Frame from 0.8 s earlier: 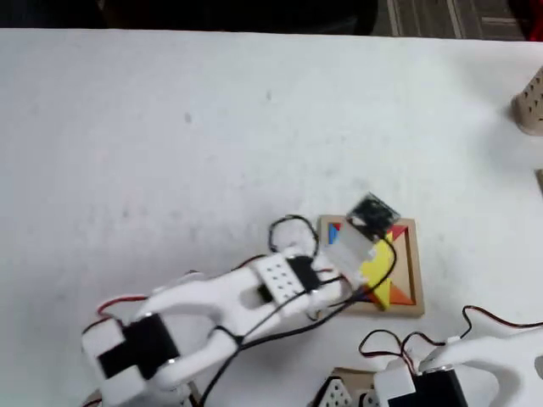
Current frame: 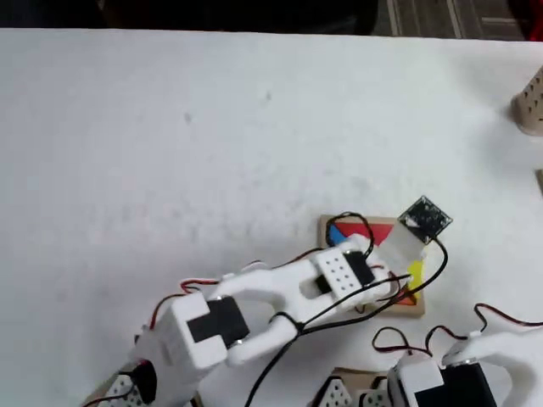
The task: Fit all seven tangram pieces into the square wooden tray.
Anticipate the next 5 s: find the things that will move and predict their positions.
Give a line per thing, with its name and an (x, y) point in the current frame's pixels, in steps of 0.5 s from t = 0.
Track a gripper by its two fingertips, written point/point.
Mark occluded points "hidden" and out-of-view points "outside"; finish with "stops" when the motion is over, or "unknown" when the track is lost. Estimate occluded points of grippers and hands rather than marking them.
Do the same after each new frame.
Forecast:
large yellow triangle piece: (409, 262) (409, 260) (409, 259) (409, 259) (409, 259) (400, 262) stops
left gripper: (407, 278)/(394, 264) (356, 249)/(343, 236) (300, 236)/(285, 226) (239, 233)/(223, 228) (179, 231)/(161, 229) (179, 231)/(161, 229) (179, 231)/(161, 230) (171, 237)/(154, 236) (156, 254)/(139, 255) (149, 275)/(133, 276) (150, 281)/(136, 281)
right gripper: outside (494, 254)/(504, 259) (480, 250)/(491, 255) (458, 242)/(470, 246) (436, 234)/(448, 238) (413, 238)/(424, 241) (405, 237)/(416, 241) (391, 245)/(403, 246) (362, 265)/(374, 264) (358, 276)/(370, 273) (359, 281)/(371, 277)

